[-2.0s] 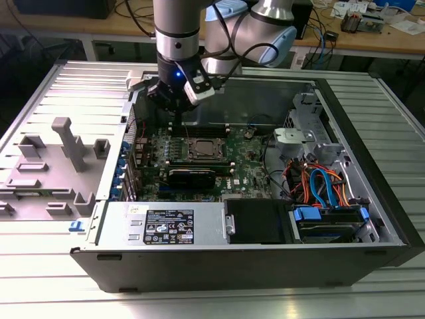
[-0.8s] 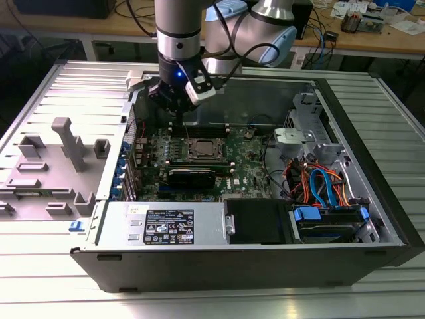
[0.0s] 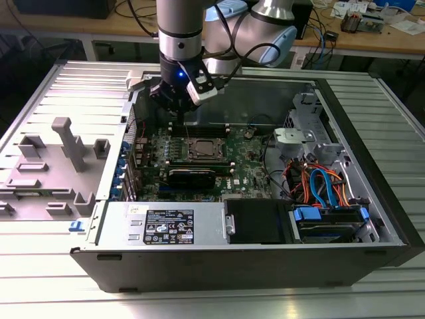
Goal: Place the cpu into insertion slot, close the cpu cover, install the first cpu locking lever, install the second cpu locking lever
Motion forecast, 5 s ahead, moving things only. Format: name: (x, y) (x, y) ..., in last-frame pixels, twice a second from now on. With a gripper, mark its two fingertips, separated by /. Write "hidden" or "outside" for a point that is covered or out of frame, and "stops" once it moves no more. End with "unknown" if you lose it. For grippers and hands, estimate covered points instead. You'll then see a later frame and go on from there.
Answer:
metal CPU locking lever: (187, 131) (187, 131) (187, 130) (188, 130) (189, 130) (189, 130) (190, 130) (196, 131) (201, 132) stops

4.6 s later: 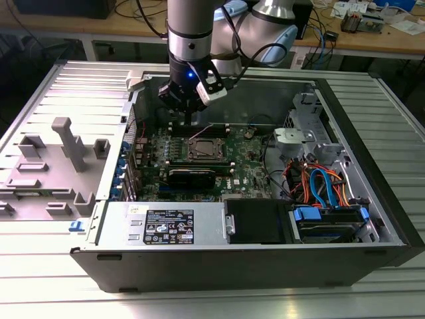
gripper: (187, 122)/(187, 122) (187, 122)/(187, 122) (189, 123)/(189, 123) (191, 124)/(191, 124) (193, 124)/(193, 124) (195, 124)/(195, 124) (197, 125)/(196, 125) (200, 126)/(200, 126) stops

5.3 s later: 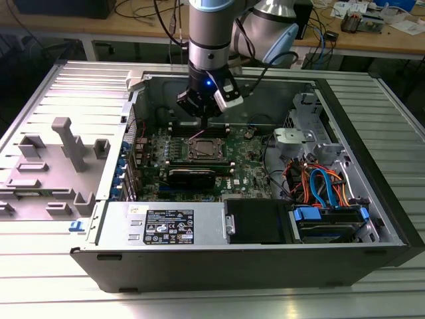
gripper: (203, 127)/(203, 127) (205, 127)/(205, 127) (207, 129)/(206, 129) (208, 130)/(208, 130) (210, 131)/(209, 131) (210, 132)/(210, 132) stops

